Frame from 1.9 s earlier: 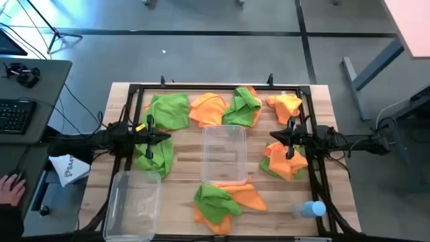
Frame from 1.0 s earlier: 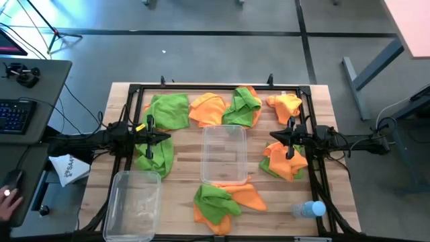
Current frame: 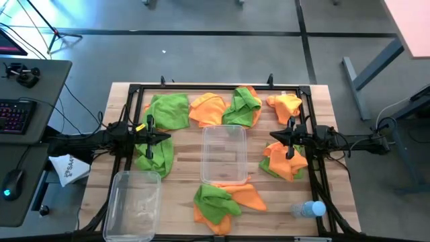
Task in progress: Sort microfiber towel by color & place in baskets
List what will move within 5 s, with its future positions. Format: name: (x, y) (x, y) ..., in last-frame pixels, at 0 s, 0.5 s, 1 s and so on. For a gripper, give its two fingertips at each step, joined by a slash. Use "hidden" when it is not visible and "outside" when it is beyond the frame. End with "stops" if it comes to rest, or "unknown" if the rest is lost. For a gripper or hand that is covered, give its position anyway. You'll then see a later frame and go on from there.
robot's right gripper: (270, 134)/(270, 134) (270, 134)/(270, 134) (270, 134)/(270, 134) (270, 134)/(270, 134) (270, 134)/(270, 134) (271, 129)/(271, 129) (282, 109)/(282, 109) (296, 99)/(296, 99) (294, 102)/(299, 100) (286, 105)/(293, 102) (286, 110)/(292, 106)

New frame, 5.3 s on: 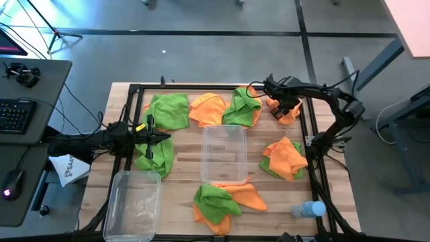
orange microfiber towel: (285, 108) (288, 106) (294, 99) (289, 91) (262, 105) (239, 136) (226, 153) (222, 158) stops
robot's left gripper: (171, 136)/(171, 136) (171, 136)/(171, 136) (171, 136)/(171, 136) (171, 136)/(171, 136) (171, 136)/(171, 136) (171, 136)/(171, 136) (171, 136)/(171, 136) (171, 136)/(171, 136) (171, 136)/(171, 136) (163, 122)/(163, 122) (174, 111)/(174, 111)
robot's right gripper: (288, 111)/(291, 108) (296, 105)/(297, 105) (311, 90)/(311, 90) (303, 80)/(303, 80) (274, 93)/(274, 93) (246, 127)/(246, 127) (226, 142)/(226, 142) (218, 151)/(218, 151) (217, 153)/(217, 151) (218, 152)/(218, 151) (218, 150)/(217, 143)

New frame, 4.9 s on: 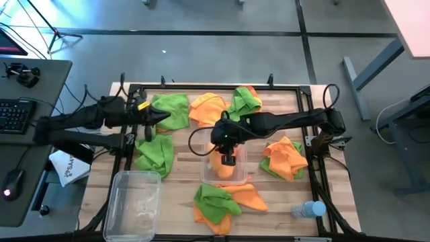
robot's left gripper: (172, 114)/(172, 114) (173, 104)/(173, 104) (174, 105)/(174, 105) (175, 105)/(175, 105) (171, 103)/(171, 103) (162, 118)/(162, 118) (161, 138)/(161, 138) (163, 142)/(166, 142) (163, 142)/(168, 142) (158, 147)/(162, 146) (162, 139)/(162, 139)
robot's right gripper: (216, 151)/(216, 145) (228, 152)/(227, 144) (230, 150)/(229, 141) (249, 132)/(249, 132) (277, 129)/(277, 129) (281, 128)/(281, 128) stops

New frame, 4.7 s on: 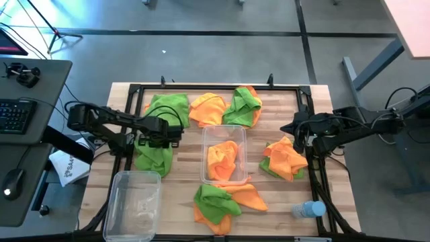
green microfiber towel: (155, 155) (159, 145) (160, 137) (165, 158) (155, 184) (149, 192) (145, 195) (141, 199) stops
robot's left gripper: (158, 147)/(162, 147) (165, 132)/(165, 132) (159, 125)/(159, 125) (163, 151)/(163, 151) (144, 190)/(144, 190) (127, 215)/(127, 215) (127, 218)/(127, 218) (131, 202)/(131, 202) (141, 202)/(141, 202) (141, 200)/(141, 200) (139, 197)/(139, 202)
robot's right gripper: (280, 129)/(280, 129) (281, 127)/(281, 127) (281, 127)/(281, 127) (281, 127)/(281, 127) (281, 127)/(281, 127) (281, 127)/(281, 127) (281, 125)/(281, 125) (280, 125)/(280, 125) (280, 123)/(280, 123) stops

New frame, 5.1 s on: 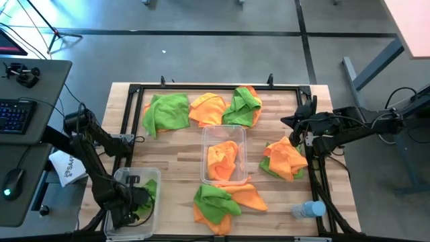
green microfiber towel: (241, 109) (241, 109) (241, 109) (241, 109) (241, 109) (241, 109) (241, 109) (241, 109) (245, 103) (253, 92) (244, 89)
robot's left gripper: (139, 199)/(138, 205) (131, 200)/(129, 206) (137, 177)/(137, 183) (153, 133)/(155, 137) (170, 123)/(170, 124) (169, 118)/(169, 118) (168, 115)/(168, 115) (168, 115)/(168, 115) (168, 115)/(168, 115) (168, 115)/(168, 115) (176, 108)/(177, 109)
robot's right gripper: (281, 120)/(281, 120) (281, 117)/(281, 117) (283, 112)/(283, 112) (275, 112)/(275, 112) (262, 94)/(262, 94) (246, 89)/(250, 86) (245, 100)/(250, 96) (245, 106)/(248, 103) (252, 99)/(252, 99) (268, 76)/(268, 76) (253, 73)/(253, 73)

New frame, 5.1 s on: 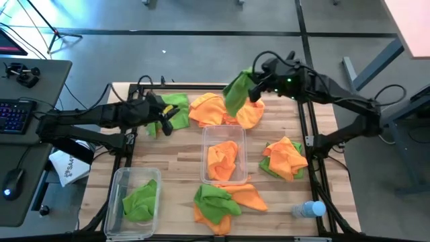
green microfiber towel: (238, 91) (214, 98) (200, 108) (199, 109) (196, 111) (180, 115) (163, 141) (155, 163) (150, 182) (147, 193) (144, 200)
robot's left gripper: (179, 106)/(180, 108) (191, 91)/(195, 101) (202, 84)/(207, 95) (206, 95)/(206, 97) (199, 97)/(199, 97) (180, 103)/(180, 103) (168, 121)/(168, 121) (158, 153)/(158, 153) (150, 191)/(150, 191) (138, 212)/(138, 212) (144, 195)/(144, 195)
robot's right gripper: (247, 75)/(247, 75) (217, 79)/(217, 79) (204, 93)/(204, 93) (205, 91)/(205, 91) (222, 92)/(224, 88) (262, 108)/(263, 107) (276, 119)/(276, 119) (277, 129)/(277, 129) stops

